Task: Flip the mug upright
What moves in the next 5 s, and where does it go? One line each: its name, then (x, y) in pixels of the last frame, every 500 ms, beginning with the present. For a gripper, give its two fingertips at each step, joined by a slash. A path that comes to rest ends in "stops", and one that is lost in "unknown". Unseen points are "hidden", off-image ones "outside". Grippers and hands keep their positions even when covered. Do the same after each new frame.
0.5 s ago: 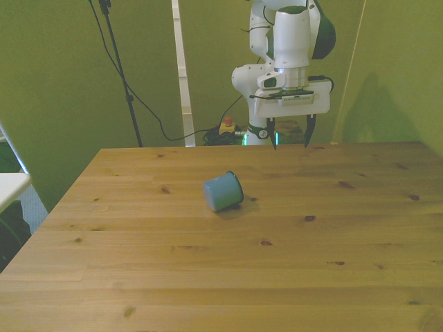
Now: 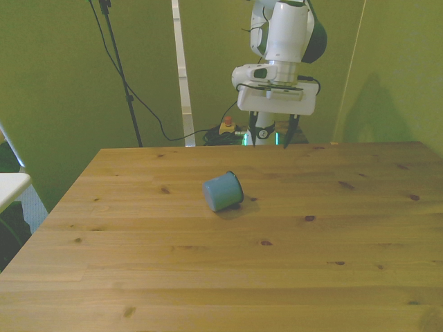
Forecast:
blue enamel mug: (224, 192) (224, 192) (224, 192) (224, 192) (224, 192) (224, 192) (224, 192) (225, 192) (241, 188) (261, 182) (281, 177)
gripper: (260, 145)/(288, 146) (236, 154)/(264, 161) (232, 159)/(256, 173) (219, 162)/(240, 181) (213, 163)/(232, 185) (211, 163)/(230, 186) (212, 171)/(224, 185) (214, 176)/(220, 183) (223, 170)/(223, 170) (243, 179)/(243, 179) (268, 176)/(268, 176)

